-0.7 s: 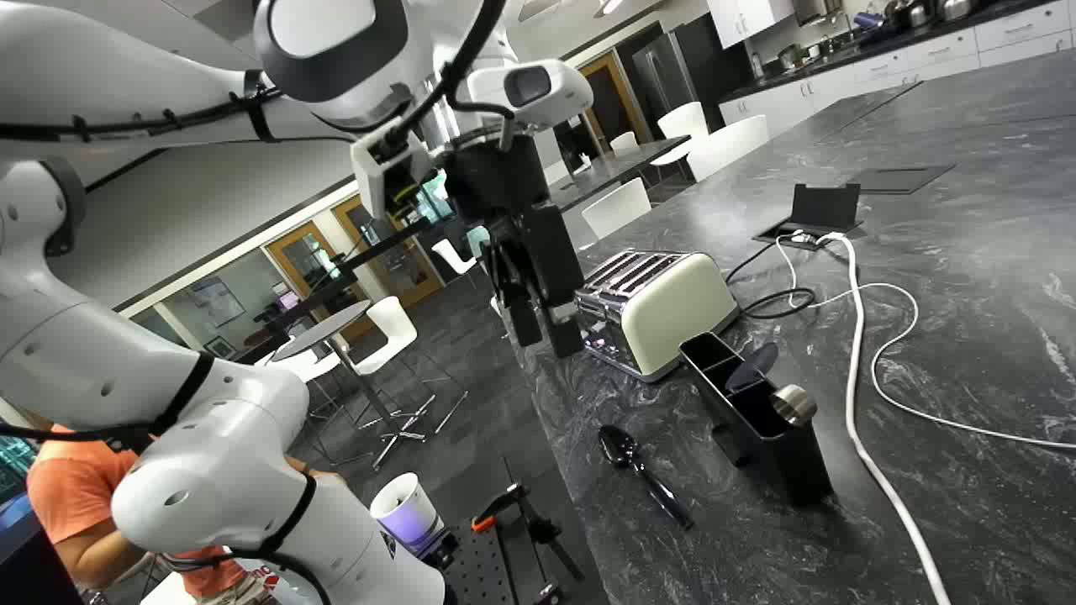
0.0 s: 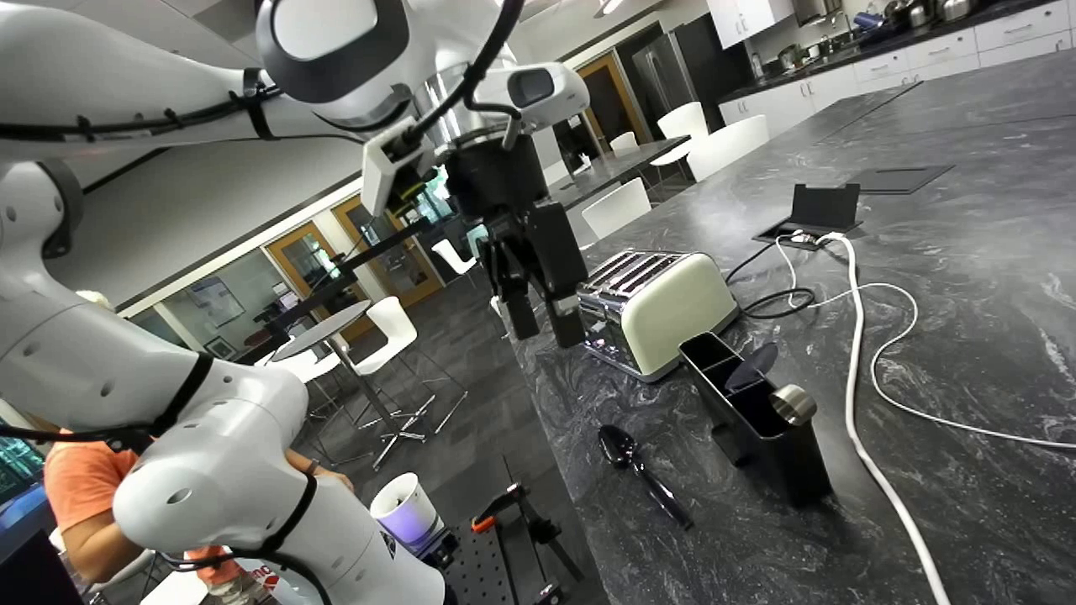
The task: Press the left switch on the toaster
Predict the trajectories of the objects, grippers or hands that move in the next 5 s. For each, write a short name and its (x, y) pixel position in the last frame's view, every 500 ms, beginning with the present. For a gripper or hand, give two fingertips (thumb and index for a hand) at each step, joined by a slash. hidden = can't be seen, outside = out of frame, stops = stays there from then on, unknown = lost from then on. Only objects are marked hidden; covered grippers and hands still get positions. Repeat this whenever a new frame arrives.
human hand on the left: (242, 575)/(261, 586) (253, 487)/(268, 498) (264, 400)/(276, 410) (290, 392)/(301, 407) (301, 400)/(311, 415) outside (182, 494)/(195, 504) outside outside outside outside
gripper: (578, 341)/(534, 335) (543, 273)/(498, 284) (511, 260)/(474, 279) (500, 282)/(469, 303) (517, 315)/(488, 336) (523, 314)/(495, 335) (534, 307)/(519, 323) (529, 319)/(528, 321) (542, 345)/(542, 346) (554, 351)/(554, 351) (565, 351)/(565, 351)

